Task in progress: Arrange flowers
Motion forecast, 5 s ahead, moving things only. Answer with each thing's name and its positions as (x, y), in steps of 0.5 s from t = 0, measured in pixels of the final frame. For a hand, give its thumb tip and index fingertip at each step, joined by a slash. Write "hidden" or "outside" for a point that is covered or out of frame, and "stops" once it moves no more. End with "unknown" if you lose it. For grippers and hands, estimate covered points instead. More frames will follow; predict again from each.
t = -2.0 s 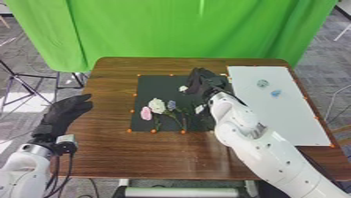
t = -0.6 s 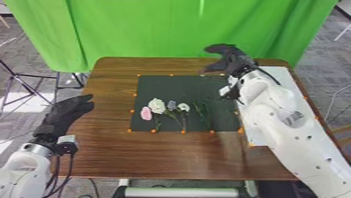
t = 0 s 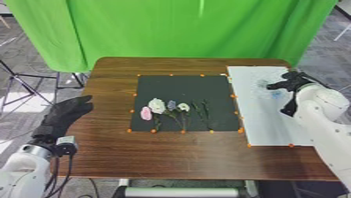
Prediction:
bright blue flower head: (276, 93) (275, 94) (271, 96) (258, 88) (232, 91) (207, 95) (196, 96) stops
right black-gloved robot hand: (267, 87)/(282, 76) (268, 101)/(277, 90) (267, 97)/(271, 92) (255, 87)/(259, 83) (230, 91)/(233, 87) (205, 96)/(208, 90) (195, 95)/(198, 89) (203, 87)/(208, 80) (235, 71)/(246, 60) (257, 84)/(269, 77) (256, 86)/(263, 81)

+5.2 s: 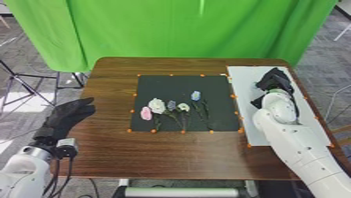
pale teal flower head: (258, 86) (259, 87) (259, 87) (259, 90) (251, 90) (236, 91) (225, 98) (218, 103) stops
left black-gloved robot hand: (92, 108)/(94, 98) (92, 108)/(94, 98) (92, 109)/(94, 99) (92, 109)/(94, 99) (91, 109)/(93, 99) (90, 109)/(92, 100) (90, 109)/(92, 100) (90, 109)/(92, 100) (91, 109)/(93, 99) (91, 106)/(92, 96) (89, 99)/(85, 88)
right black-gloved robot hand: (256, 85)/(261, 82) (257, 77)/(262, 76) (251, 82)/(259, 77) (253, 91)/(257, 85) (249, 92)/(248, 87) (237, 94)/(234, 87) (226, 102)/(223, 95) (220, 107)/(216, 99) (220, 109)/(216, 99) (239, 100)/(230, 83) (286, 74)/(265, 45)

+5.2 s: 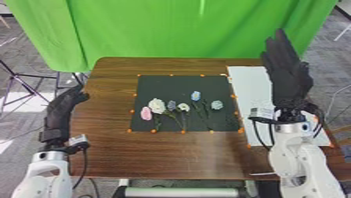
left black-gloved robot hand: (88, 96)/(82, 85) (87, 91)/(77, 78) (95, 101)/(108, 91) (97, 98)/(111, 88) (95, 98)/(110, 89) (94, 99)/(109, 94) (100, 102)/(117, 100) (92, 103)/(108, 92) (87, 102)/(105, 92) (84, 100)/(104, 93) (83, 101)/(104, 94)
right black-gloved robot hand: (305, 63)/(280, 30) (291, 75)/(259, 51) (236, 88)/(210, 79) (235, 86)/(209, 75) (232, 88)/(207, 78) (231, 89)/(207, 80) (227, 92)/(199, 85) (226, 92)/(200, 82) (230, 91)/(200, 83) (236, 89)/(201, 86) (232, 90)/(201, 85)

